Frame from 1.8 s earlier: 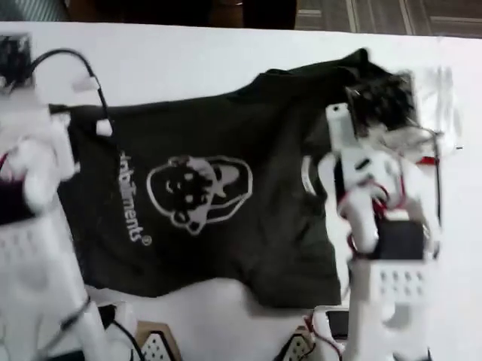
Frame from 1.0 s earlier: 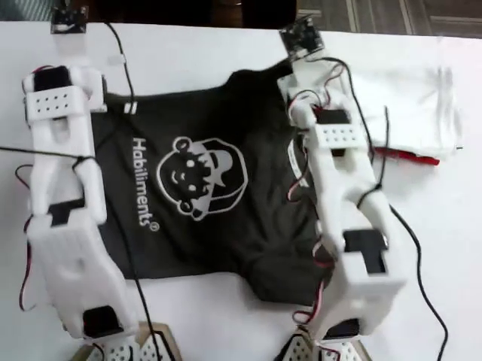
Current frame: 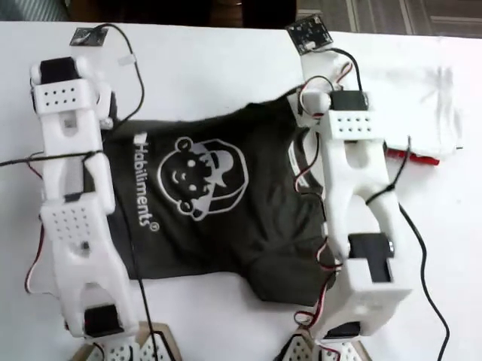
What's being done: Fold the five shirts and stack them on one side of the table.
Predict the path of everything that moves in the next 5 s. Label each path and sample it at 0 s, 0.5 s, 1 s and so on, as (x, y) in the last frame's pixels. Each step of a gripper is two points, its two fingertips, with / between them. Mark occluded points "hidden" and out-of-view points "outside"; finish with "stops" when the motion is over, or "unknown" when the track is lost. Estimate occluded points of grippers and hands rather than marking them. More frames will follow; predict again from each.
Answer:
black printed T-shirt: (216, 198) (218, 214) (217, 220) (217, 222) (217, 223) (216, 223) (216, 223) (211, 212) (206, 199) (205, 194) (205, 194)
left gripper: (108, 128)/(103, 128) (110, 180)/(105, 180) (116, 226)/(110, 225) (116, 244)/(110, 242) (118, 249)/(105, 244) (120, 231)/(107, 227) (121, 207)/(111, 204) (117, 174)/(110, 173) (112, 148)/(106, 148) (105, 145)/(92, 145) (91, 185)/(77, 183)
right gripper: (302, 105)/(308, 103) (308, 143)/(314, 141) (312, 218)/(318, 215) (310, 255)/(317, 251) (308, 262)/(320, 254) (295, 238)/(308, 230) (280, 208)/(292, 200) (270, 174)/(278, 168) (264, 146)/(270, 142) (260, 132)/(271, 125) (262, 154)/(274, 146)

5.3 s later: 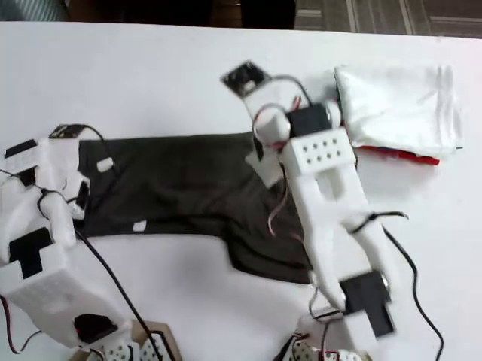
left gripper: (83, 208)/(68, 205) (76, 199)/(63, 195) (90, 198)/(82, 195) (94, 198)/(87, 196) stops
right gripper: (264, 167)/(276, 159) (271, 230)/(282, 218) (272, 249)/(281, 237) (277, 245)/(284, 237) (290, 237)/(295, 231) (290, 240)/(295, 234) (291, 242)/(297, 236) (298, 242)/(304, 236) (309, 241)/(315, 235) (301, 254)/(311, 244) (274, 268)/(283, 252)

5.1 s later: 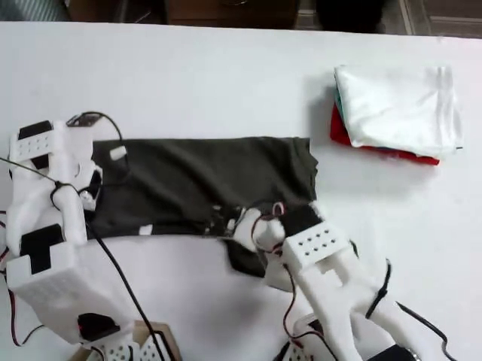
black printed T-shirt: (206, 196) (206, 196) (205, 197) (203, 197) (195, 184) stops
left gripper: (95, 199)/(88, 197) (95, 199)/(88, 197) (95, 200)/(89, 198) (97, 204)/(91, 202) (98, 205)/(91, 203) (103, 214)/(96, 212) (105, 234)/(97, 233) (106, 240)/(98, 239) stops
right gripper: (269, 271)/(278, 253) (264, 275)/(272, 258) (261, 267)/(265, 258) (262, 242)/(266, 236) (264, 168)/(268, 162) (274, 148)/(285, 138) (257, 180)/(268, 169) (239, 189)/(248, 182) (227, 181)/(234, 175) (249, 197)/(256, 192) (279, 219)/(286, 215)

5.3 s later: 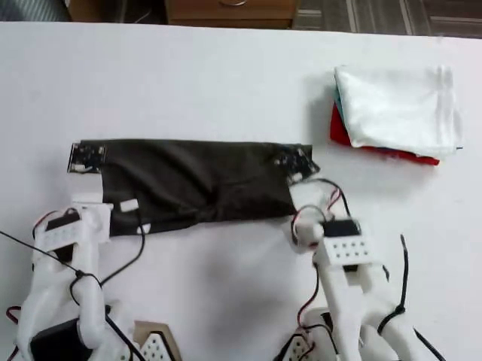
black printed T-shirt: (195, 184) (195, 184) (195, 184) (195, 184) (195, 184) (195, 184) (152, 192) (138, 195) (167, 191) (190, 188) (190, 190)
left gripper: (105, 240)/(98, 239) (99, 223)/(89, 223) (92, 202)/(78, 204) (85, 180)/(66, 183) (92, 186)/(78, 188) (101, 182)/(96, 182) (51, 193)/(46, 194) (56, 189)/(50, 190) (142, 164)/(136, 162) (213, 170)/(209, 166) (215, 159)/(198, 147)
right gripper: (297, 232)/(304, 229) (297, 239)/(304, 236) (297, 241)/(304, 238) (297, 241)/(304, 238) (297, 241)/(304, 238) (297, 241)/(304, 238) (297, 241)/(304, 238) (300, 240)/(307, 237) (307, 239)/(313, 237) stops

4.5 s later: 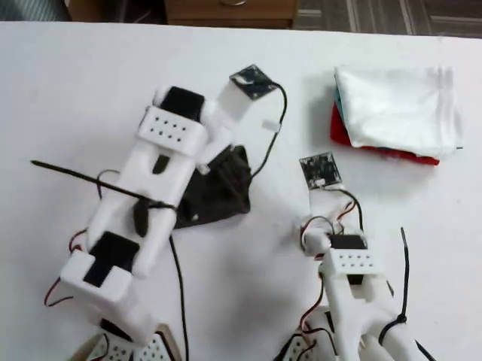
left gripper: (213, 170)/(209, 166) (215, 159)/(198, 147) (218, 173)/(204, 163) (221, 188)/(210, 180) (224, 202)/(215, 197) (201, 196)/(193, 191) (175, 195)/(167, 191) (145, 202)/(137, 200) (128, 216)/(121, 214) (130, 214)/(122, 212) (128, 173)/(120, 172)
right gripper: (309, 238)/(316, 236) (309, 238)/(316, 236) (309, 238)/(316, 236) (309, 238)/(316, 236) (309, 238)/(316, 236) (309, 238)/(316, 236) (291, 220)/(297, 218) (245, 175)/(252, 172) (215, 149)/(223, 146) (245, 146)/(252, 143) (239, 144)/(246, 141)

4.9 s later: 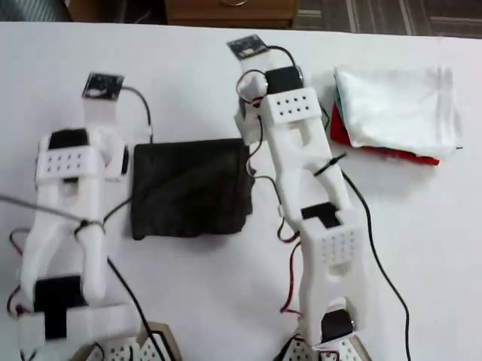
black printed T-shirt: (191, 188) (191, 188) (191, 189) (190, 191) (190, 191) (189, 191) (191, 189) (220, 173) (312, 119) (377, 90) (403, 100)
left gripper: (122, 178)/(114, 176) (154, 156)/(148, 156) (156, 160)/(149, 159) (146, 149)/(139, 148) (109, 145)/(102, 145) (71, 152)/(64, 154) (61, 156)/(54, 157) stops
right gripper: (246, 135)/(252, 132) (213, 178)/(221, 174) (241, 213)/(248, 208) (251, 194)/(259, 189) (227, 184)/(245, 179) (213, 178)/(233, 174) (219, 172)/(227, 169) (253, 152)/(259, 149) (340, 110)/(347, 108) (405, 93)/(412, 92) (436, 115)/(443, 114)

